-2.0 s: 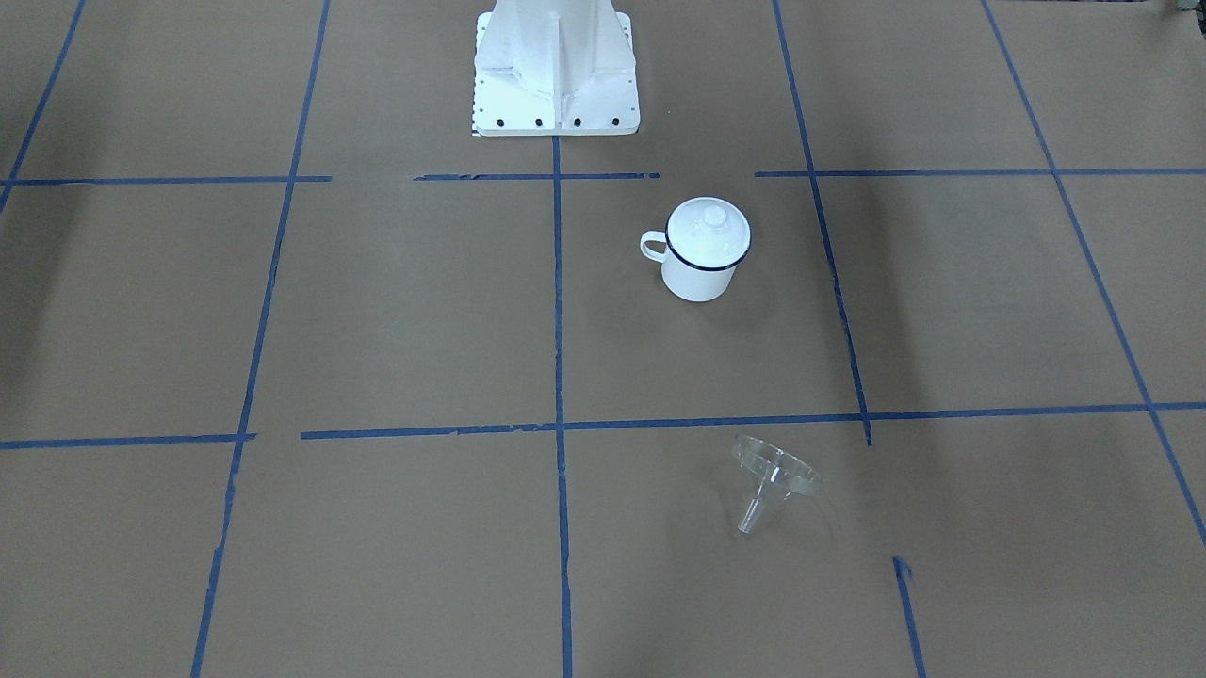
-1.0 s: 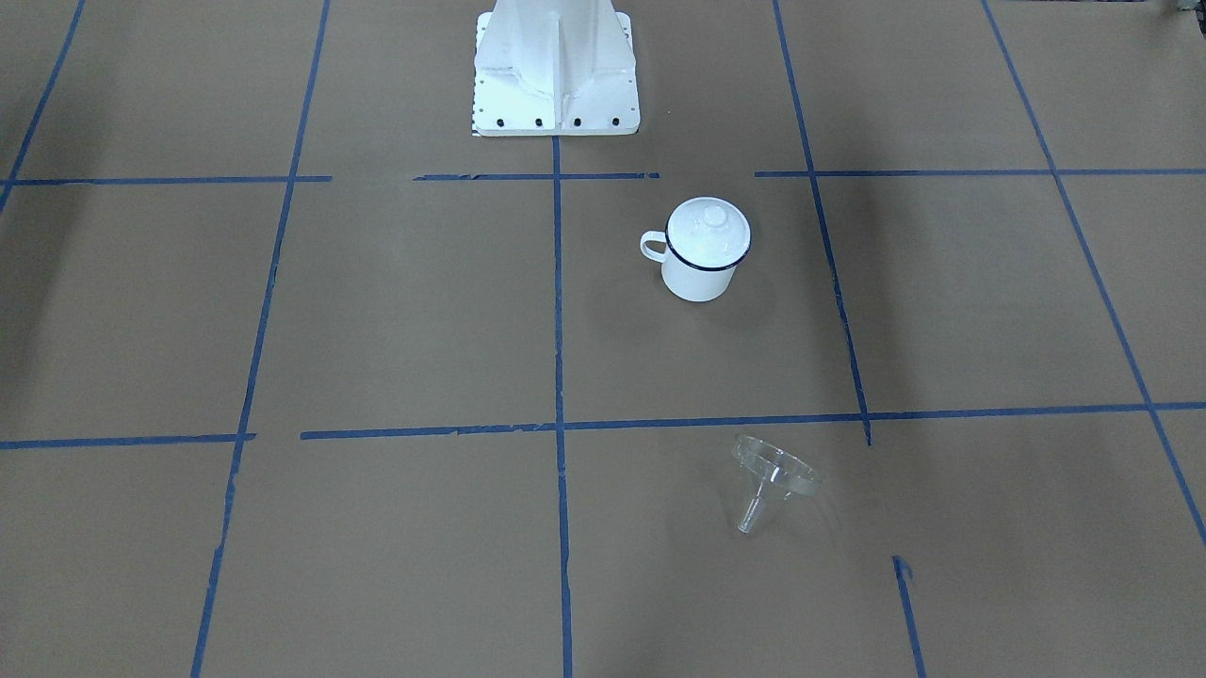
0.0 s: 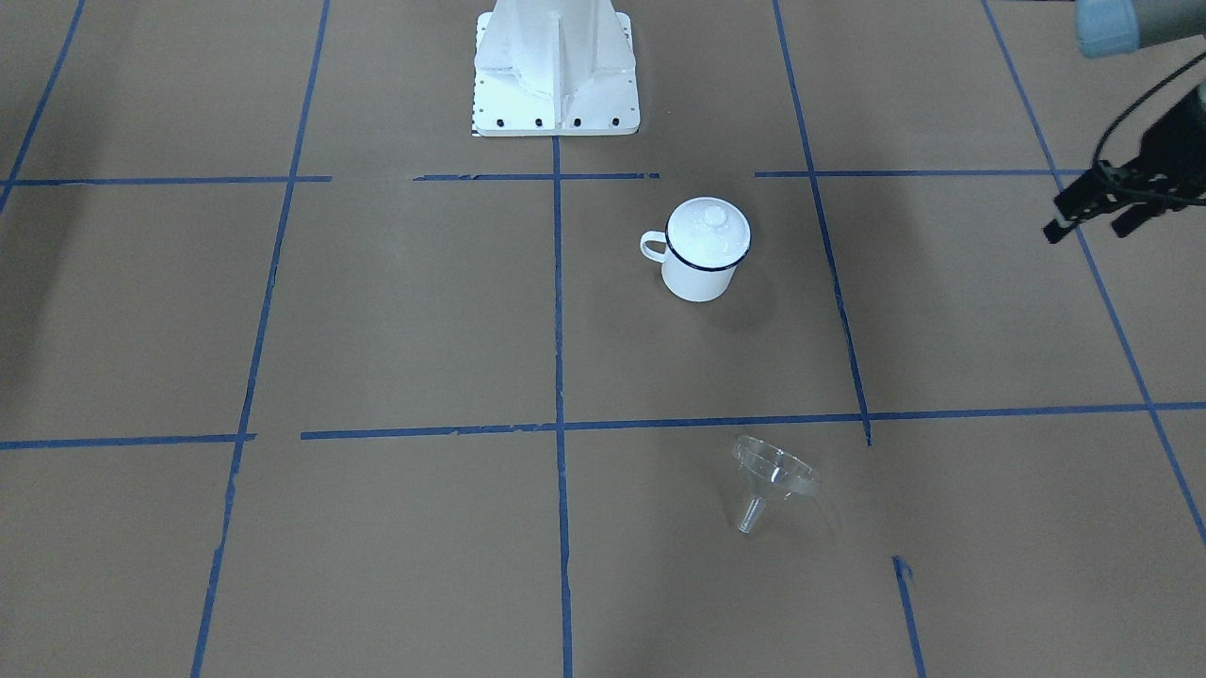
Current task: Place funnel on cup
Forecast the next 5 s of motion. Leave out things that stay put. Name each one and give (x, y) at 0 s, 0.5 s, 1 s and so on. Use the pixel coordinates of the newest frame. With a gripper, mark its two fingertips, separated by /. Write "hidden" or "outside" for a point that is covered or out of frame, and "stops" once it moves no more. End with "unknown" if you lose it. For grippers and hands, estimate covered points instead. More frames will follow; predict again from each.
white round lid: (709, 230) (709, 230) (709, 230) (709, 230) (709, 230) (723, 232) (737, 234) (774, 232) (792, 243) (795, 250) (793, 254)
robot's left gripper: (1108, 234)/(1045, 239) (882, 220)/(820, 231) (759, 204)/(698, 216) (740, 208)/(691, 219) (734, 212)/(694, 221) (724, 215)/(700, 220) (755, 210)/(730, 216) (824, 197)/(800, 204) (818, 226)/(796, 233) (805, 234)/(785, 240) (809, 234)/(785, 241)

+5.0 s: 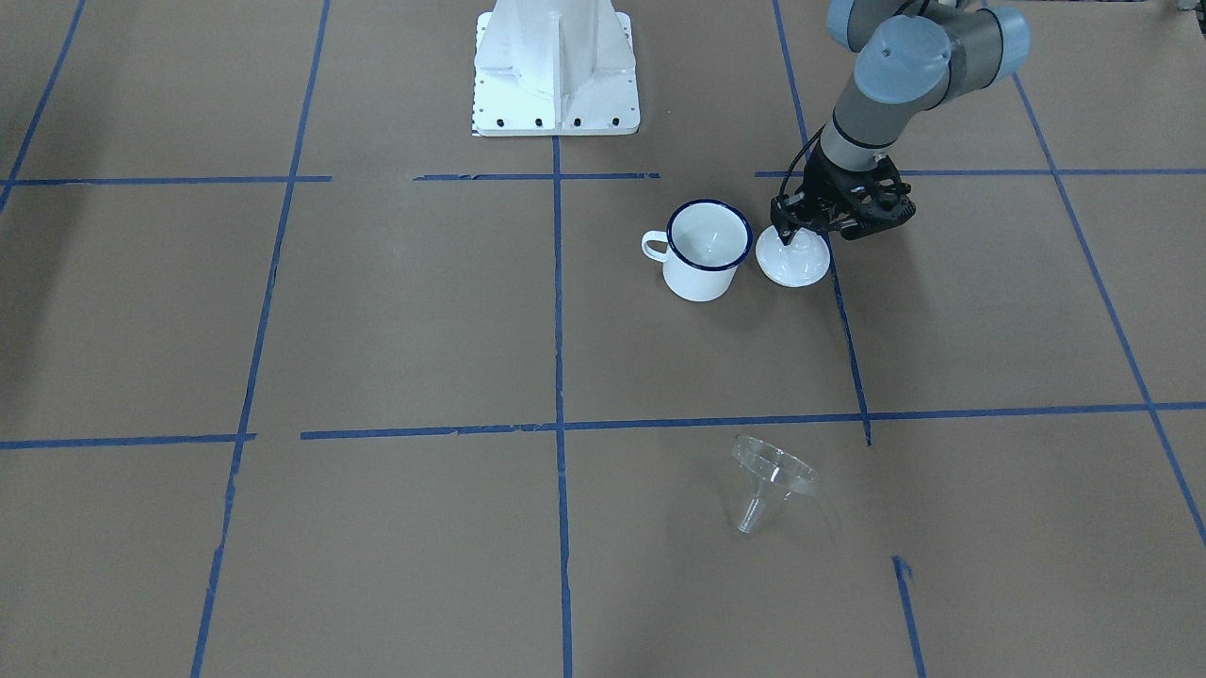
clear funnel: (769, 476) (769, 476) (769, 476) (769, 476) (769, 476) (769, 476) (769, 476) (768, 473) (764, 447) (763, 408) (773, 283)
robot's left gripper: (809, 234)/(785, 241) (851, 227)/(797, 246) (870, 305)/(833, 336) (835, 407)/(827, 441) (813, 447)/(809, 482) (798, 467)/(794, 501) (786, 485)/(784, 506) (780, 486)/(778, 501) (770, 488)/(770, 489) (752, 434)/(752, 436) (753, 313)/(752, 315)

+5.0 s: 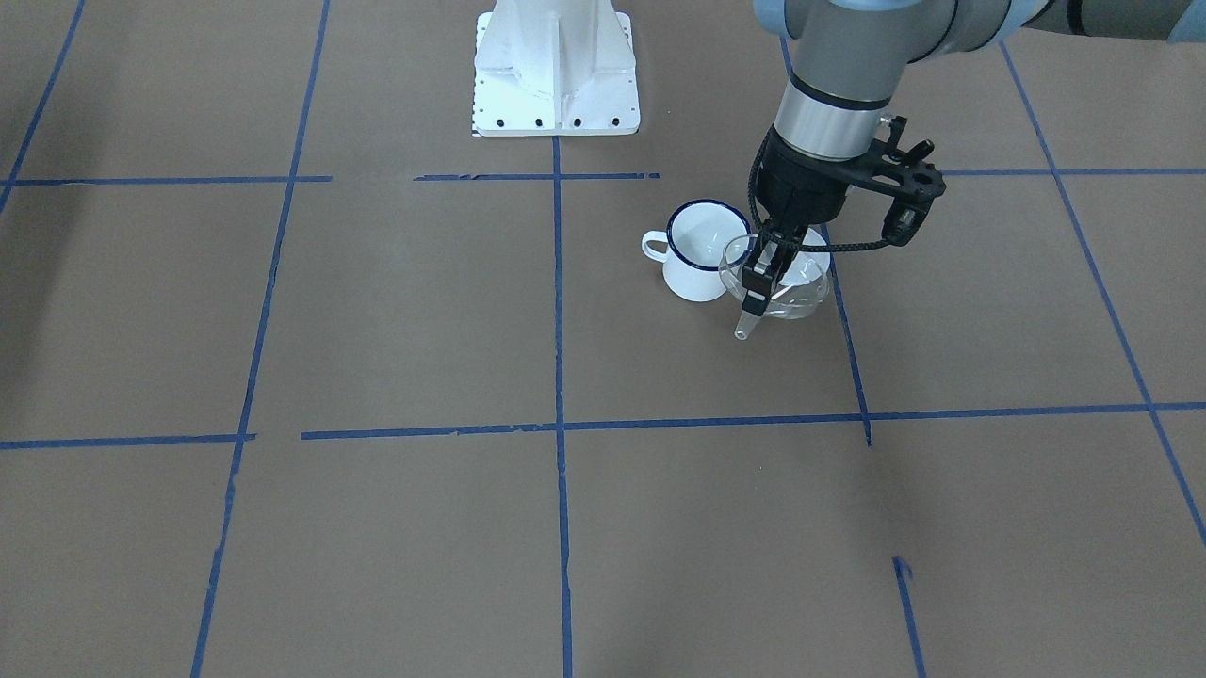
clear funnel: (773, 283) (749, 260) (726, 238) (707, 219) stops
robot's left gripper: (753, 313)/(752, 315) (718, 236)/(716, 239) (699, 229)/(697, 231) (692, 238)/(690, 240) (686, 239)/(684, 241) (685, 245)/(683, 247) (683, 248)/(681, 250) (682, 251)/(679, 254) (718, 237)/(671, 272) (881, 265)/(811, 292) outside/(1166, 274)

